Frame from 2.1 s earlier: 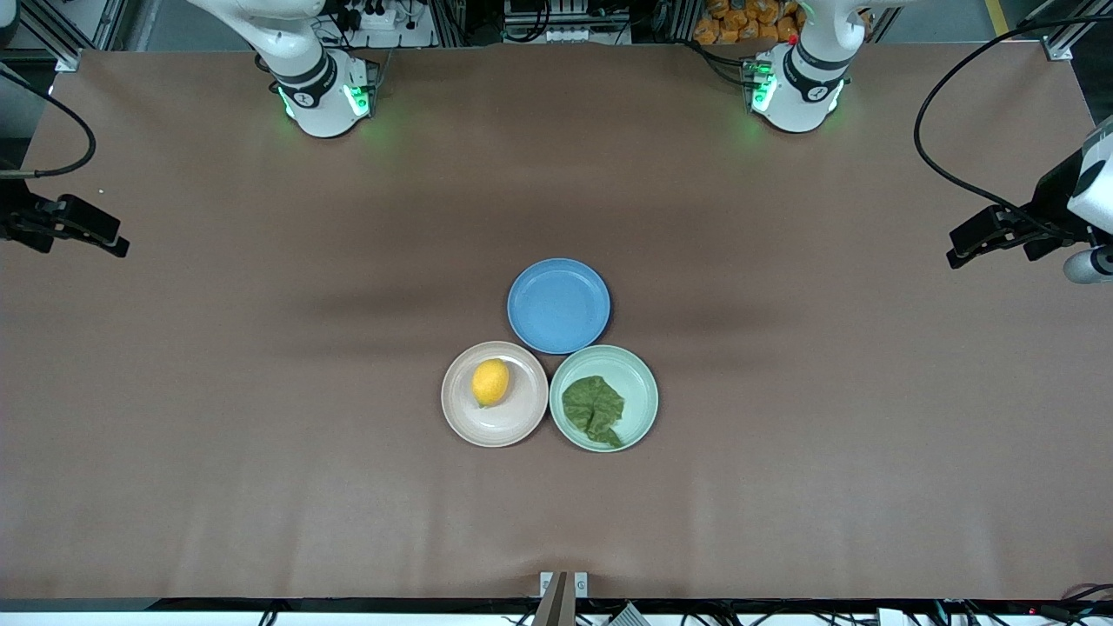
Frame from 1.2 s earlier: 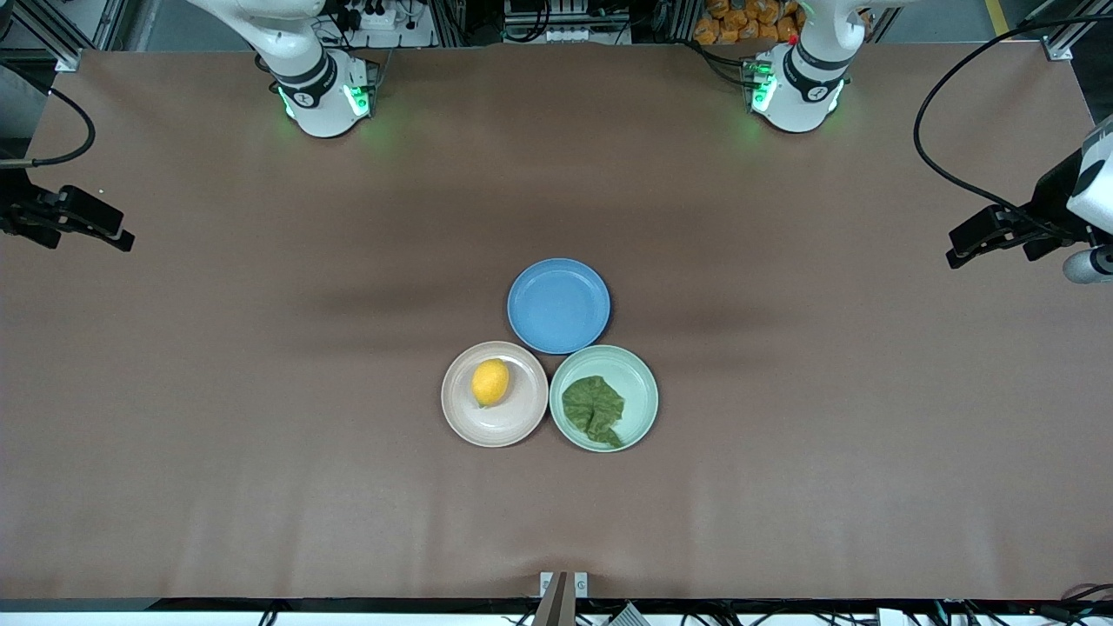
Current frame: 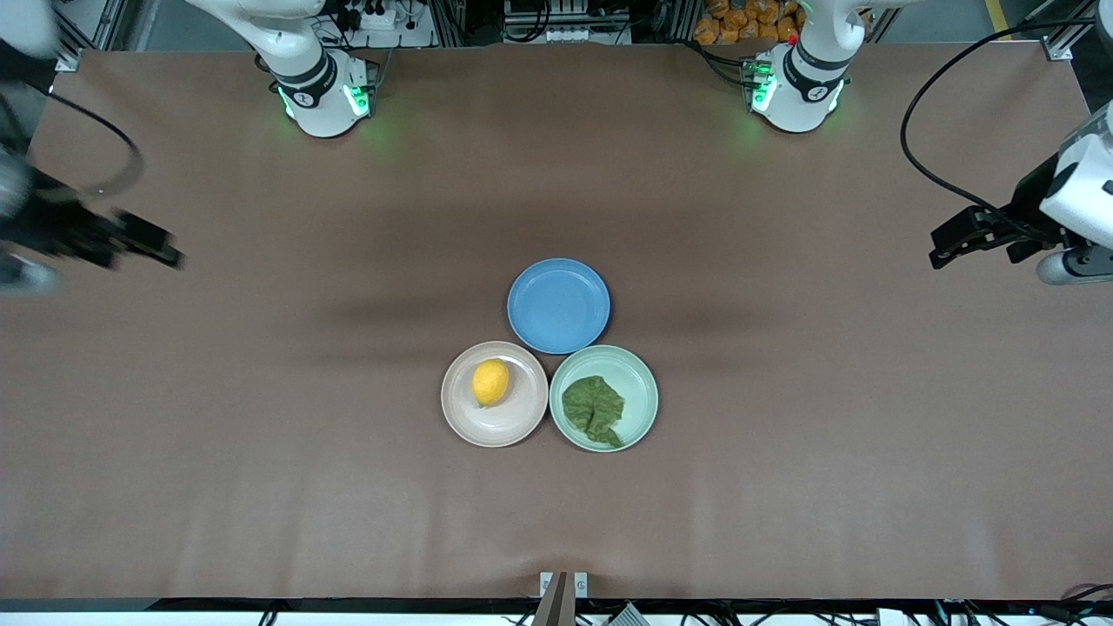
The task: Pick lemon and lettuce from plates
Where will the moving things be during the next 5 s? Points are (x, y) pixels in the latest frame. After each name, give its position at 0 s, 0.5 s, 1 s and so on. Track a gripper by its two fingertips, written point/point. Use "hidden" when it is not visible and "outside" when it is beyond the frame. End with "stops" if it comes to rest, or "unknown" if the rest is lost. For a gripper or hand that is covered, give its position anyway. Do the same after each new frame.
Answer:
robot's left gripper: (933, 263)/(1003, 257) (898, 265)/(968, 263) (859, 275)/(924, 276) (827, 283)/(891, 287) (768, 313)/(828, 321) (720, 341)/(776, 351) (696, 355)/(749, 367) (662, 374)/(713, 387) (626, 392)/(675, 407) (606, 407)/(652, 422) (598, 415)/(642, 429)
robot's right gripper: (112, 260)/(173, 259) (184, 302)/(239, 299) (203, 304)/(258, 299) (251, 323)/(305, 323) (297, 342)/(348, 345) (348, 343)/(397, 353) (383, 355)/(429, 367) (425, 362)/(469, 376) (441, 370)/(483, 383) (464, 370)/(506, 381) (472, 371)/(512, 381)

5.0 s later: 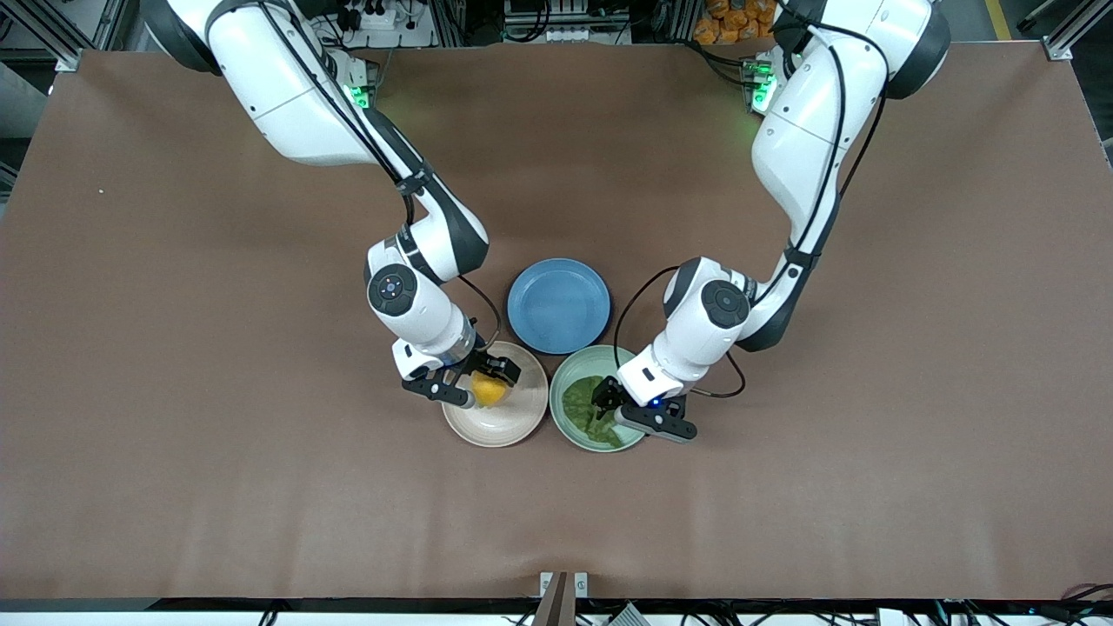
yellow lemon: (490, 383) (488, 385) (457, 394) (424, 401) (371, 396) (333, 391) (317, 393) (292, 390) (266, 386) (240, 382) (248, 380)
robot's right gripper: (472, 371)/(512, 381) (479, 375)/(507, 383) (462, 383)/(492, 390) (411, 388)/(444, 392) (349, 382)/(384, 381) (316, 378)/(352, 377) (300, 379)/(337, 378) (282, 378)/(320, 376) (237, 376)/(275, 374) (221, 372)/(259, 369) (231, 371)/(267, 370)

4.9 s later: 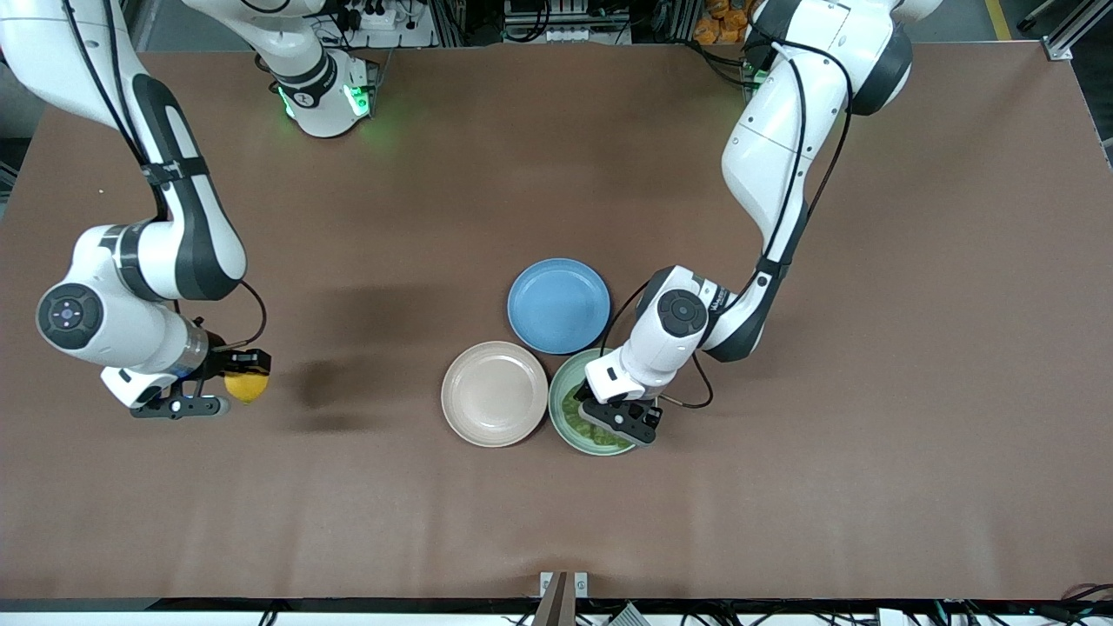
green lettuce leaf: (595, 414) (597, 414) (607, 421) (624, 422) (664, 425) (718, 423) (778, 413) (808, 397) (803, 395) stops
robot's left gripper: (582, 411)/(623, 432) (594, 423)/(607, 430) (605, 425)/(606, 426) (625, 421)/(626, 422) (663, 427)/(664, 427) (713, 428)/(714, 428) (781, 420)/(782, 420) (813, 400)/(813, 400) (805, 395)/(819, 398) (803, 396)/(851, 403) (805, 405)/(857, 404)
robot's right gripper: (229, 372)/(264, 370) (241, 367)/(274, 366) (238, 366)/(272, 366) (250, 367)/(293, 367) (252, 368)/(295, 368) (247, 366)/(291, 366) (200, 376)/(247, 379) (136, 380)/(190, 385) (93, 337)/(153, 343) (119, 313)/(179, 312) (166, 303)/(225, 298)

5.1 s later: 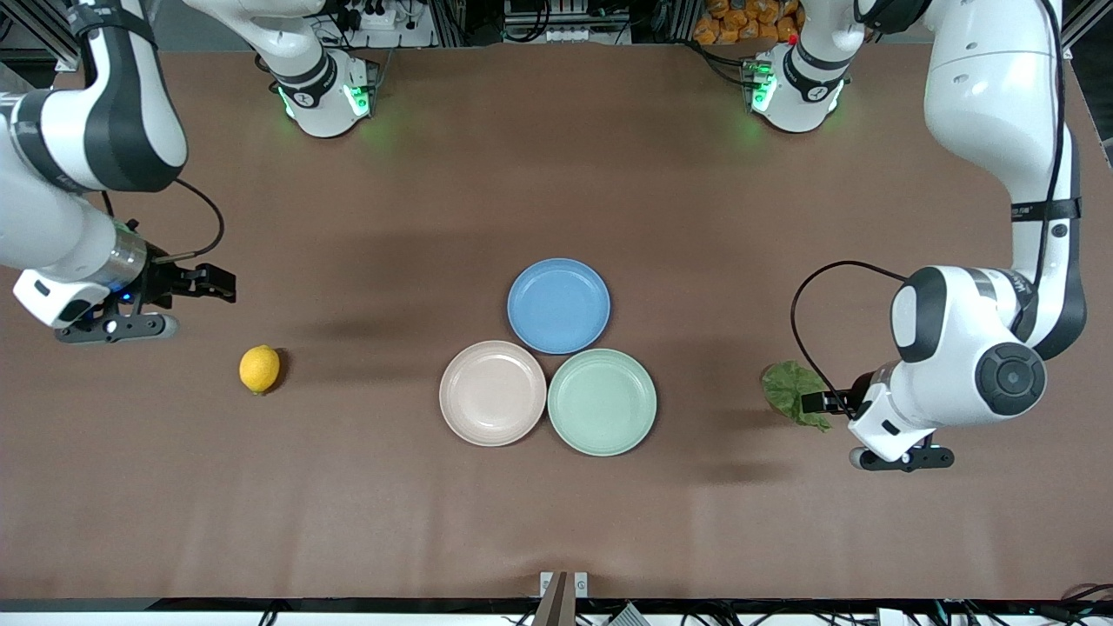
robot's left gripper: (807, 406)/(859, 404) (791, 398)/(849, 393) (865, 391)/(928, 382) (893, 373)/(959, 361) (955, 362)/(1022, 345) (980, 339)/(1048, 320) (975, 292)/(1045, 278) (968, 264)/(1042, 261) (967, 261)/(1041, 260) (964, 289)/(1035, 287) (951, 288)/(1018, 286)
robot's right gripper: (172, 302)/(231, 296) (178, 290)/(237, 283) (163, 288)/(223, 282) (73, 262)/(144, 260) (31, 255)/(100, 254) (32, 257)/(102, 258) (64, 257)/(135, 255) (81, 259)/(153, 255) (79, 259)/(150, 256) (67, 262)/(141, 260) (69, 262)/(143, 260)

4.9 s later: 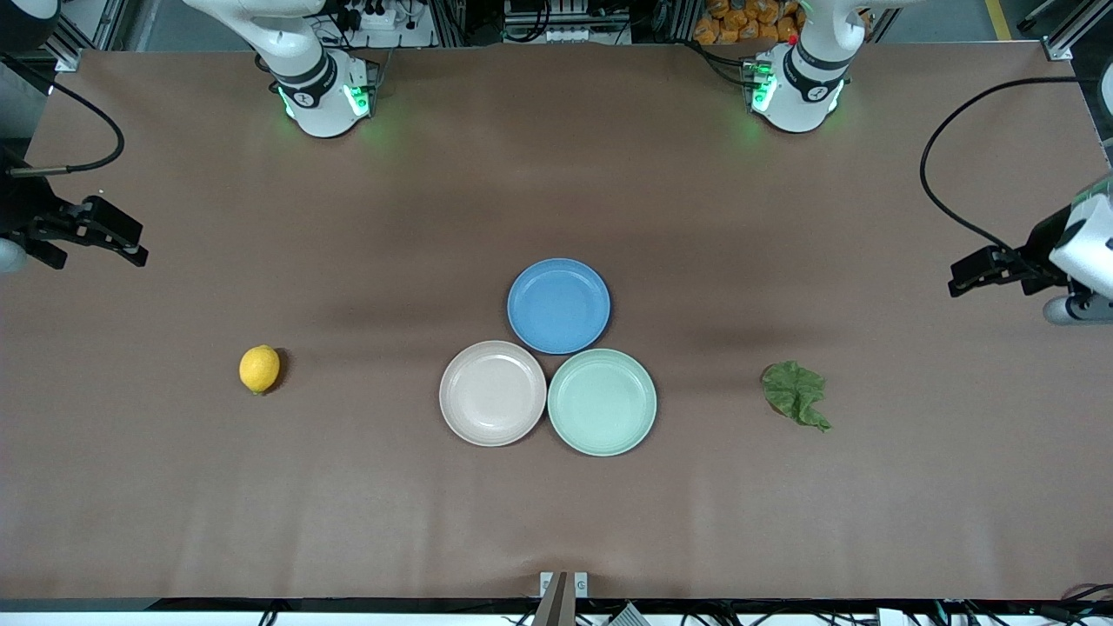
robot's left gripper: (951, 291)/(1018, 289) (961, 264)/(1031, 263) (970, 253)/(1041, 251) (1007, 248)/(1086, 245) (1010, 249)/(1090, 246) (1007, 251)/(1086, 248) (1004, 254)/(1079, 248) (998, 258)/(1069, 248) (997, 259)/(1068, 249) (980, 252)/(1053, 250) (973, 248)/(1046, 248)
robot's right gripper: (68, 262)/(142, 260) (78, 263)/(153, 259) (79, 267)/(154, 262) (79, 255)/(152, 251) (102, 238)/(163, 232) (87, 235)/(155, 229) (78, 236)/(149, 229) (69, 235)/(142, 228) stops

